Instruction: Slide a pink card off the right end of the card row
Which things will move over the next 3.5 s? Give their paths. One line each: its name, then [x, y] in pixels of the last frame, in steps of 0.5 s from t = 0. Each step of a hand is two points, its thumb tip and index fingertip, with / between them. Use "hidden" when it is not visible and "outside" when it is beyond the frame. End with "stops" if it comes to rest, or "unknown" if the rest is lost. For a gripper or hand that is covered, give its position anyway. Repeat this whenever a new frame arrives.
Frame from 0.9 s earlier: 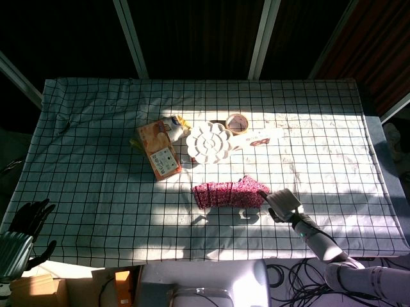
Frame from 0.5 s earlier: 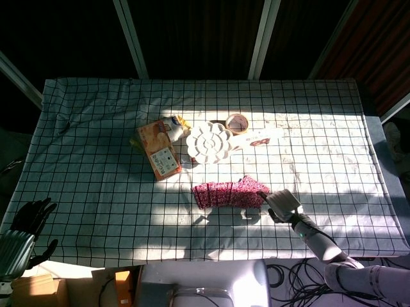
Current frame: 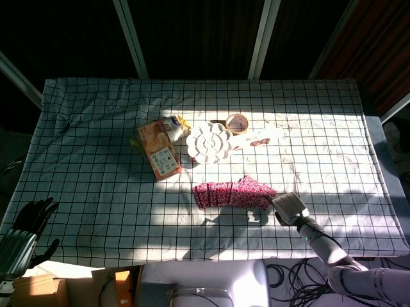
pink patterned card: [264, 197] [279, 212] stops
pink patterned card: [253, 193] [253, 193] [253, 193] [253, 193] [267, 187] [285, 182] [288, 184] [288, 184]
right robot hand: [276, 213]/[265, 196] [293, 230]/[281, 211] [279, 217]/[265, 198] [261, 210]/[251, 194] [274, 205]/[265, 187] [291, 198]/[283, 180] [290, 196]/[279, 173] [318, 229]/[310, 197]

